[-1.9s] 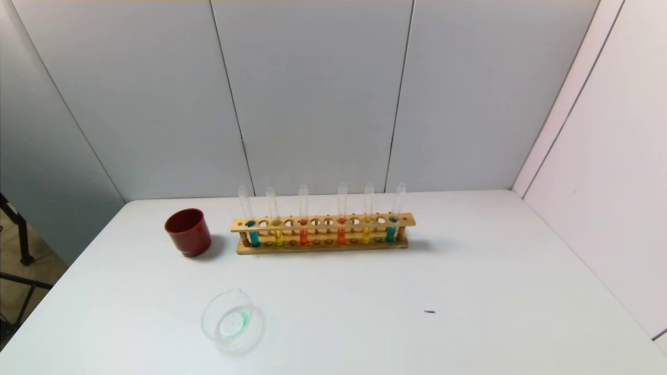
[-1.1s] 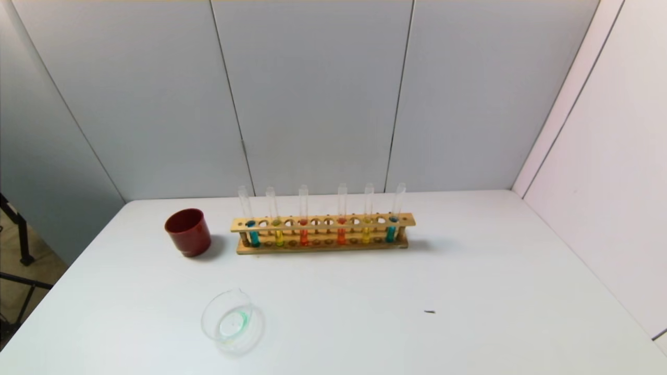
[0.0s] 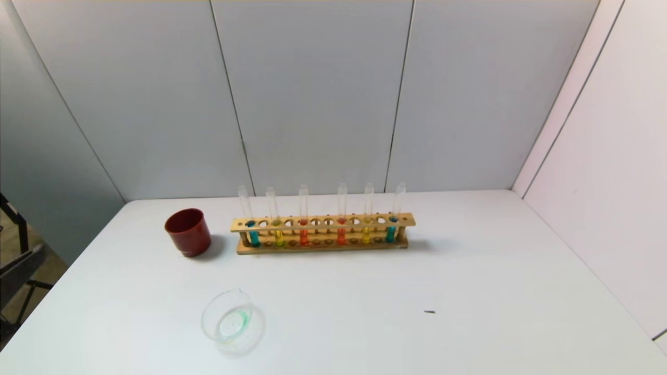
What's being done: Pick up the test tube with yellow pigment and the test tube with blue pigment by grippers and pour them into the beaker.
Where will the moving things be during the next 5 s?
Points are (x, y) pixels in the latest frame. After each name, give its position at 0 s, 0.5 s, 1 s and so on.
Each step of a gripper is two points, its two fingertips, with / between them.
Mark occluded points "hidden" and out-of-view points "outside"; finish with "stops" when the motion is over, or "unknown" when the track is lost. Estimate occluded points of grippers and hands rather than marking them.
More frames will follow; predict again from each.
test tube with blue pigment: (249, 217) (249, 217) (249, 217) (249, 217) (249, 217) (249, 217) (249, 217) (248, 217) (248, 217) (246, 213) (243, 203)
robot's left gripper: outside/(47, 251) (100, 176)/(164, 193) (174, 177)/(228, 186) (201, 187)/(249, 193) (216, 194)/(259, 199) (219, 199)/(261, 203) (225, 202)/(265, 206) (237, 204)/(256, 206) (244, 206)/(250, 207) (243, 205)/(250, 206) (242, 196)/(248, 197)

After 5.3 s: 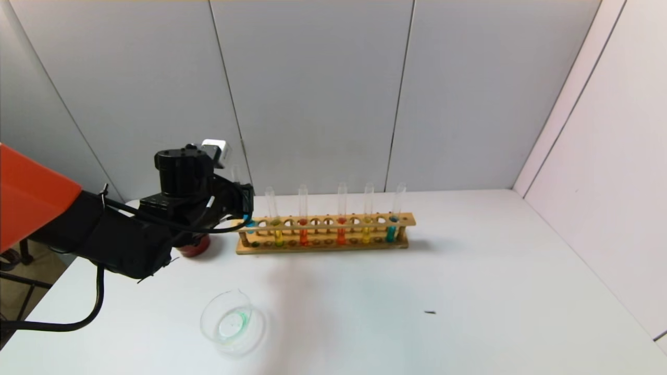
test tube with blue pigment: (242, 197) (231, 170) (197, 168) (171, 180) (164, 215) (158, 251) (157, 283) (163, 313) (165, 331) (163, 337) (159, 341)
robot's left gripper: (240, 186)/(246, 187) (230, 156)/(237, 157) (207, 132)/(215, 132) (163, 160)/(172, 162) (147, 204)/(156, 207) (154, 236)/(162, 240) (178, 265)/(185, 271) (194, 295)/(199, 302) (190, 310)/(194, 318) (188, 316)/(192, 324) (184, 321)/(187, 329)

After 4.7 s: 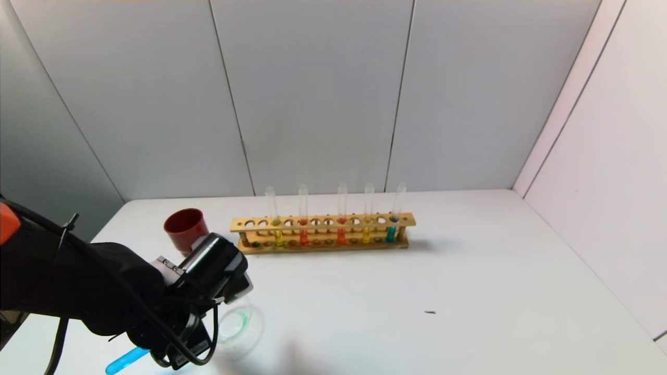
test tube with blue pigment: (163, 340) (156, 341) (155, 341) (154, 337) (153, 332) (152, 327) (151, 324) stops
robot's left gripper: (187, 318)/(191, 326) (180, 322)/(183, 331) (177, 327)/(179, 336) (183, 326)/(184, 335) (182, 321)/(183, 330) (180, 316)/(181, 325) (177, 316)/(177, 325) (178, 317)/(178, 326) stops

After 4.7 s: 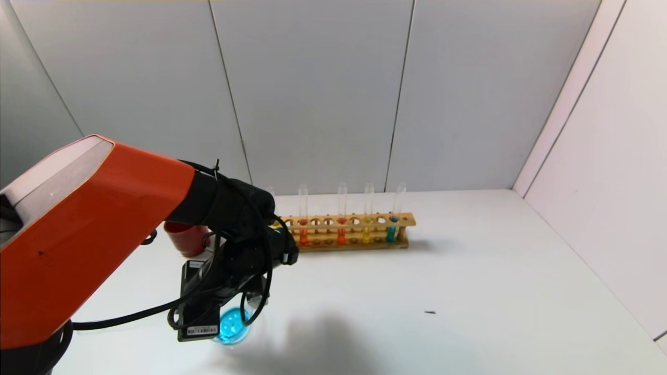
test tube with blue pigment: (152, 319) (152, 321) (152, 323) (152, 317) (148, 277) (135, 239) (155, 205) (174, 181) (183, 180) (186, 193) (188, 208)
robot's left gripper: (180, 314)/(180, 324) (184, 316)/(184, 325) (186, 317)/(186, 327) (185, 306)/(187, 316) (183, 259)/(187, 266) (159, 217)/(167, 222) (164, 183)/(172, 186) (179, 163)/(187, 165) (185, 163)/(192, 164) (192, 176)/(198, 177) (193, 191)/(200, 192)

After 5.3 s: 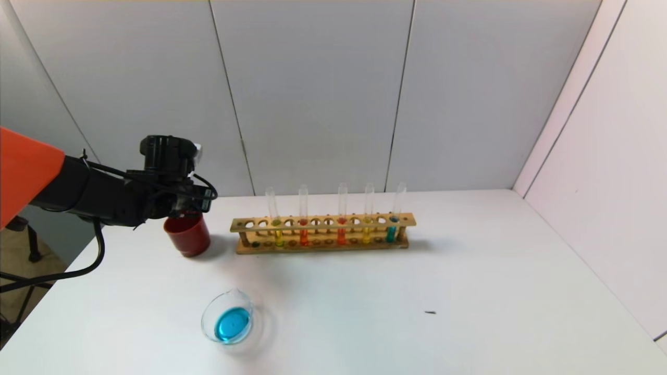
robot's left gripper: (191, 195)/(200, 196) (177, 189)/(212, 194) (177, 190)/(224, 194) (195, 202)/(244, 204) (226, 205)/(273, 209) (243, 201)/(288, 205) (250, 194)/(293, 196) (251, 192)/(292, 193) (266, 192)/(282, 192) stops

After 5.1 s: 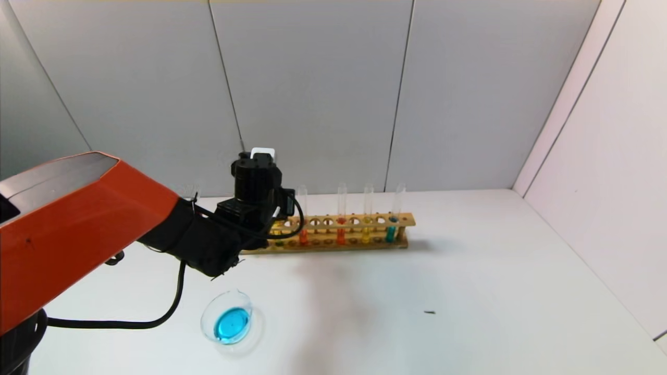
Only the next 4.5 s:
test tube with yellow pigment: (274, 210) (271, 196) (264, 185) (252, 177) (216, 197) (182, 230) (159, 254) (151, 270) (149, 281) (154, 298)
robot's left gripper: (269, 189)/(277, 189) (265, 172)/(274, 172) (264, 157)/(272, 157) (257, 143)/(266, 144) (223, 166)/(233, 167) (190, 195)/(200, 197) (176, 219)/(186, 223) (171, 239)/(180, 244) (173, 247)/(181, 252) (179, 260)/(187, 267)

